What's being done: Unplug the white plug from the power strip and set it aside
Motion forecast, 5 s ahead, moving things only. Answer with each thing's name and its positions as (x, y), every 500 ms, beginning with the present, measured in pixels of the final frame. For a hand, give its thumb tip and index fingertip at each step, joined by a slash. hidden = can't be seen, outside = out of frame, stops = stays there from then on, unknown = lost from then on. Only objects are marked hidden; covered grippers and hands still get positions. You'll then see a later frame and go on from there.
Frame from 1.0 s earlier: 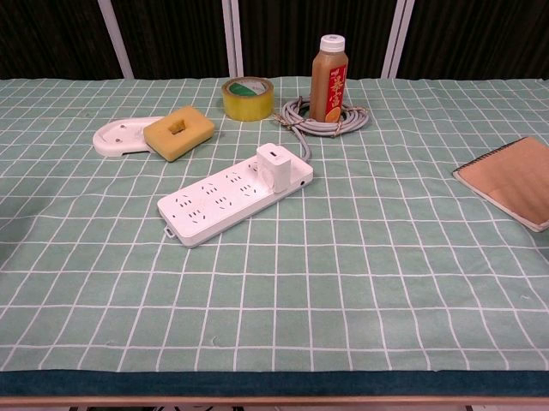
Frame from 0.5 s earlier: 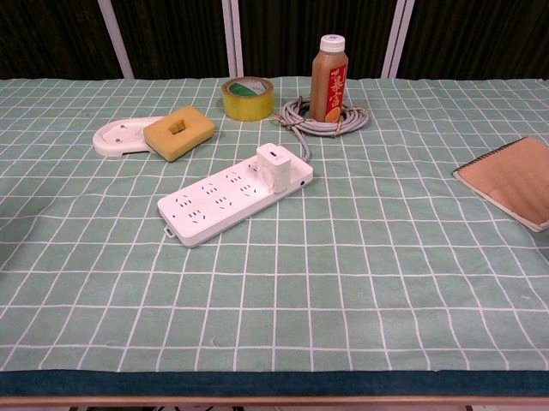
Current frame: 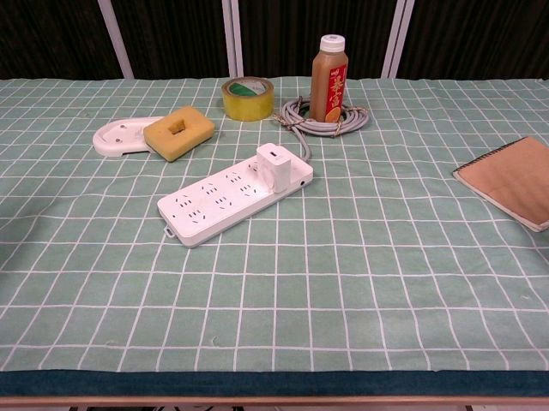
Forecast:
white plug adapter: (274, 167) (274, 167) (274, 167) (274, 167) (274, 167) (276, 166) (283, 164) (284, 163) (286, 162) stops
white power strip: (235, 195) (235, 195) (235, 195) (235, 195) (235, 195) (239, 194) (246, 190) (247, 190) (250, 188) stops
left robot hand: outside outside (76, 181)/(133, 155) (133, 199)/(178, 184) (152, 209)/(187, 202) (171, 216)/(203, 210) (179, 215)/(210, 209) (179, 217)/(210, 208) (182, 218)/(212, 209) stops
right robot hand: outside outside outside outside outside outside (509, 150)/(467, 20) (426, 146)/(368, 19) (374, 162)/(311, 51) (330, 181)/(274, 101) (307, 190)/(265, 132)

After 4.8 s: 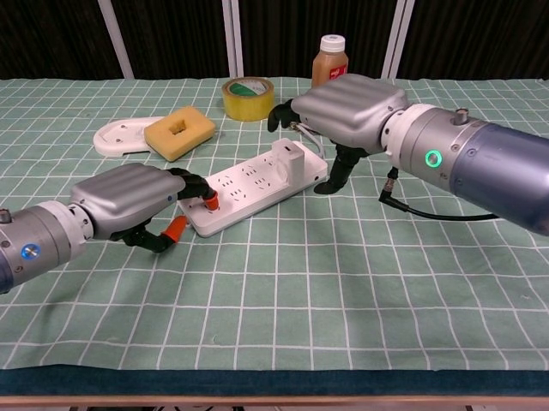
white plug adapter: (288, 162) (289, 162) (290, 161) (291, 161) (292, 160) (293, 160) (293, 159) (293, 152) (291, 136) (308, 104) (367, 84)
left robot hand: (184, 218)/(214, 208) (185, 217)/(215, 207) (186, 216)/(216, 207) (187, 214)/(217, 206) (189, 214)/(218, 205) (189, 214)/(219, 205) (190, 215)/(220, 205) (192, 215)/(221, 205) (193, 215)/(222, 205) (186, 211)/(215, 201) (165, 191)/(192, 158)
right robot hand: (316, 190)/(271, 129) (294, 191)/(255, 137) (291, 188)/(255, 138) (293, 189)/(261, 145) (293, 192)/(266, 153) (291, 190)/(271, 161) (290, 187)/(276, 166) (289, 179)/(276, 158) (286, 163)/(276, 143) (301, 132)/(295, 115) (359, 113)/(344, 87)

